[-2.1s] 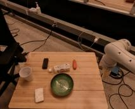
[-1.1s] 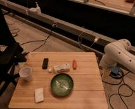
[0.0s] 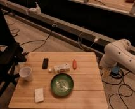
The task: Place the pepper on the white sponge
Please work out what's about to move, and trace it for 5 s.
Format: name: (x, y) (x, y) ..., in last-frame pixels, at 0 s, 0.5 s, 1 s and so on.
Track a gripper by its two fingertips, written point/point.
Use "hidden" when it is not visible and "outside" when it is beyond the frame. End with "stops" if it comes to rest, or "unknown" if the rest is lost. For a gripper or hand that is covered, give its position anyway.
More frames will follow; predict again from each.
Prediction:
robot's right gripper: (104, 77)/(101, 65) (102, 73)/(96, 61) (90, 65)/(80, 56) (90, 66)/(81, 57) (90, 66)/(81, 59) (86, 65)/(79, 57) (84, 64)/(77, 56) (85, 64)/(78, 56) (83, 65)/(75, 58) (80, 67)/(72, 61) (79, 69)/(71, 63)

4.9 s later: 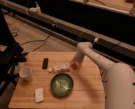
red pepper: (74, 64) (74, 64) (74, 61) (66, 62) (55, 70) (47, 78) (46, 79) (42, 83) (37, 87) (33, 92) (33, 94)
robot's right gripper: (79, 69)/(71, 63) (76, 66)/(73, 64) (75, 61)/(74, 61) (67, 61)/(67, 61) (56, 69)/(56, 69) (48, 79)/(47, 78) (48, 79)/(47, 78) (47, 79)/(47, 78) (41, 84)/(40, 84) (34, 92)/(33, 91) (35, 92)/(34, 92)

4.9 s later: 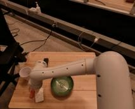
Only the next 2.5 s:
red pepper: (32, 93) (37, 96) (38, 96) (38, 95) (41, 95) (42, 94)
robot's right gripper: (34, 92)/(33, 91) (38, 94)/(37, 94) (43, 96)/(35, 93) (46, 96)/(32, 90) (46, 94)/(33, 88) (53, 86)/(39, 79)

